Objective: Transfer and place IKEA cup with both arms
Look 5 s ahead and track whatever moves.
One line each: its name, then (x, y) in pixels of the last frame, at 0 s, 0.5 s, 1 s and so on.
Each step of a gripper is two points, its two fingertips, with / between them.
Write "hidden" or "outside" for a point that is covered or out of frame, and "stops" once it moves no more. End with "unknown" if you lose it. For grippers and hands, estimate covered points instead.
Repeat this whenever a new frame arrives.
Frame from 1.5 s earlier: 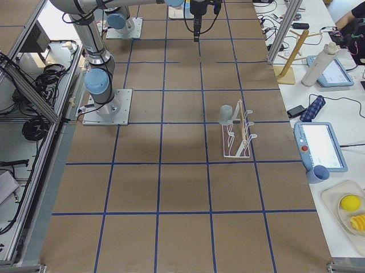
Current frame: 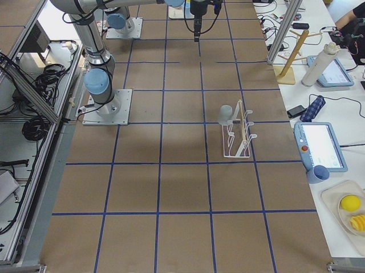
pale grey IKEA cup: (225, 115) (225, 115) (225, 115) (225, 115) (225, 115) (225, 115) (225, 115) (225, 115) (225, 115) (225, 112) (224, 103)
robot's right gripper: (197, 31)/(197, 41) (197, 31)/(197, 42) (197, 31)/(197, 42) (198, 31)/(197, 42) (205, 40)/(206, 50) (219, 65)/(221, 72) (226, 91)/(228, 100) (225, 103)/(228, 112) (225, 107)/(228, 115) (225, 109)/(228, 116) (227, 107)/(230, 113)

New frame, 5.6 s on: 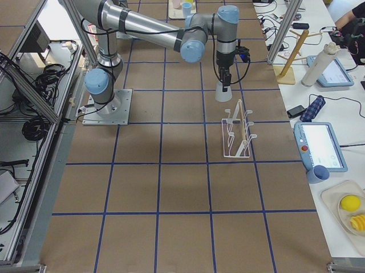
robot's right gripper: (223, 85)/(225, 92) (205, 71)/(205, 80) (197, 53)/(191, 63) (197, 27)/(186, 34) (198, 5)/(186, 10) outside outside outside outside outside outside

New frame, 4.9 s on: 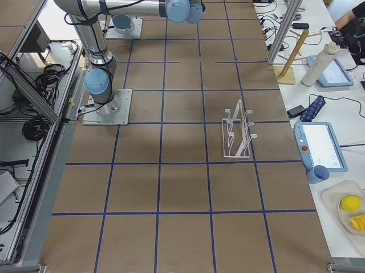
robot's left gripper: outside outside outside outside outside (176, 0)/(176, 0) (175, 4)/(175, 4) (173, 7)/(173, 7) (173, 9)/(173, 9) stops
robot's right gripper: outside outside (180, 8)/(169, 20) (190, 41)/(185, 53) (205, 45)/(202, 55) (206, 39)/(205, 49) (203, 37)/(205, 48) (200, 36)/(201, 47) stops

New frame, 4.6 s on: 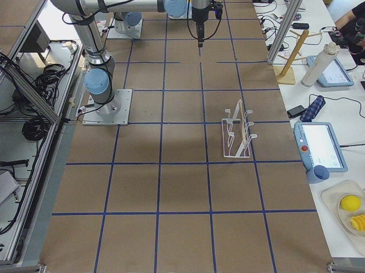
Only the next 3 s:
robot's left gripper: (174, 10)/(174, 11) (174, 8)/(173, 11) (174, 2)/(173, 8) outside outside outside outside

